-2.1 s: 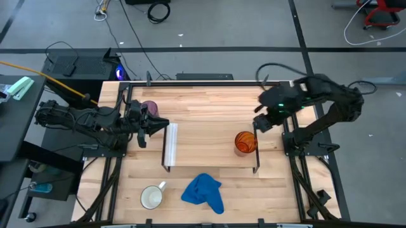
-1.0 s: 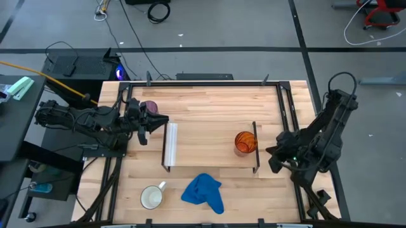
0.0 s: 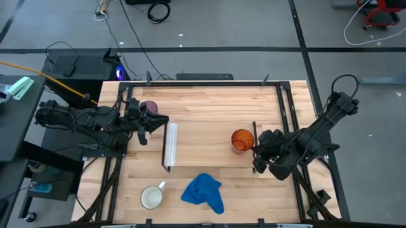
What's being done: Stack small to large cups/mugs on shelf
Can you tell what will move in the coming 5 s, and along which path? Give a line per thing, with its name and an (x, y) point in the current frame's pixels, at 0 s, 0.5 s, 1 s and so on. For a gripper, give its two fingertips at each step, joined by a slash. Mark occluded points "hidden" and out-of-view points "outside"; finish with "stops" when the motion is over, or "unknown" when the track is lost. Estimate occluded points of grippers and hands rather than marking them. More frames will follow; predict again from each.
robot's right gripper: (252, 148)/(252, 148) (256, 151)/(256, 151) (266, 141)/(266, 140) (271, 108)/(272, 108) (300, 68)/(300, 68) (321, 63)/(321, 63) (291, 99)/(291, 99) (273, 124)/(273, 123) (280, 98)/(280, 98) (294, 84)/(294, 84) (270, 109)/(270, 109)

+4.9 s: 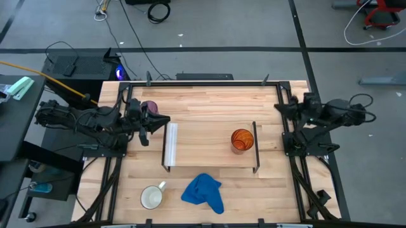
robot's left gripper: (170, 118)/(170, 119) (163, 138)/(163, 138) (139, 169)/(139, 169) (135, 186)/(135, 186) (140, 183)/(140, 183) (137, 191)/(139, 192) (137, 202)/(142, 202) (138, 193)/(143, 194) stops
robot's right gripper: (274, 106)/(274, 106) (266, 112)/(266, 112) (266, 112)/(266, 112) (266, 113)/(266, 112) (266, 113)/(266, 112) (266, 113)/(266, 112) (266, 115)/(266, 115) stops

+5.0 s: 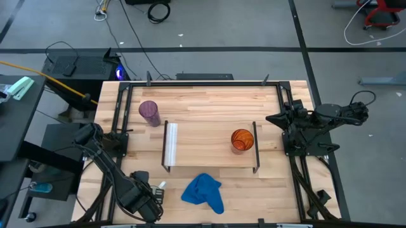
yellow and white mug: (152, 196) (152, 196) (153, 196) (154, 196) (155, 197) (160, 197) (167, 190) (179, 159) (184, 146) (188, 140) (190, 140)
robot's left gripper: (139, 195)/(143, 196) (141, 199)/(144, 199) (141, 199)/(143, 199) (141, 197)/(144, 197) (143, 198)/(144, 198) (144, 198)/(144, 199) (154, 189)/(154, 189) (163, 149)/(163, 149) (174, 136)/(174, 136) (179, 130)/(179, 130) (181, 132)/(182, 132)

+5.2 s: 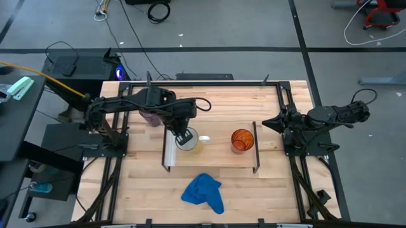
yellow and white mug: (191, 140) (192, 139) (192, 139) (192, 139) (192, 139) (192, 139) (192, 139) (192, 139) (192, 139) (195, 141) (197, 135)
robot's left gripper: (182, 132)/(182, 132) (184, 129)/(185, 131) (183, 123)/(186, 125) (170, 127)/(173, 129) (171, 138)/(171, 138) (178, 138)/(180, 138) (173, 137)/(178, 137) (175, 138)/(182, 138) (177, 139)/(182, 139) (183, 138)/(184, 138) (190, 133)/(190, 133)

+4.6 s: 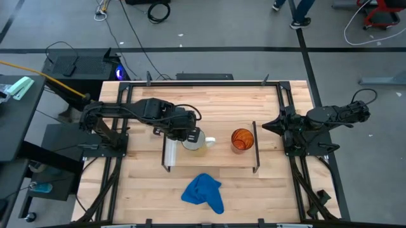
yellow and white mug: (196, 142) (198, 133) (197, 128) (190, 134) (196, 138) (200, 140) (201, 141) (203, 140) (206, 138) stops
robot's left gripper: (184, 138)/(185, 138) (192, 129)/(192, 129) (188, 118)/(188, 118) (187, 122)/(187, 123) (193, 128)/(193, 128) (200, 123)/(200, 124) (200, 128)/(200, 129) (204, 126)/(204, 128) (204, 124)/(205, 128) (193, 113)/(195, 118) (181, 136)/(184, 140)

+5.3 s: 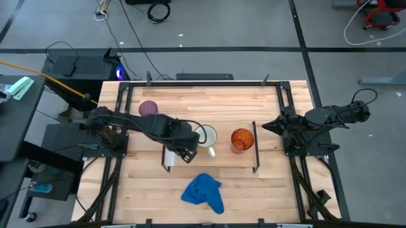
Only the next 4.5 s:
robot's left gripper: (179, 146)/(182, 148) (193, 144)/(193, 144) (197, 138)/(197, 138) (197, 137)/(197, 137) (197, 137)/(197, 137) (197, 138)/(197, 139) stops
robot's right gripper: (262, 127)/(262, 126) (263, 125)/(263, 124) (255, 129)/(255, 129) (245, 135)/(245, 135) (233, 149)/(233, 149) (221, 158)/(221, 158) (219, 151)/(219, 151) (218, 151)/(218, 151) (216, 154)/(216, 154) (223, 154)/(223, 154)

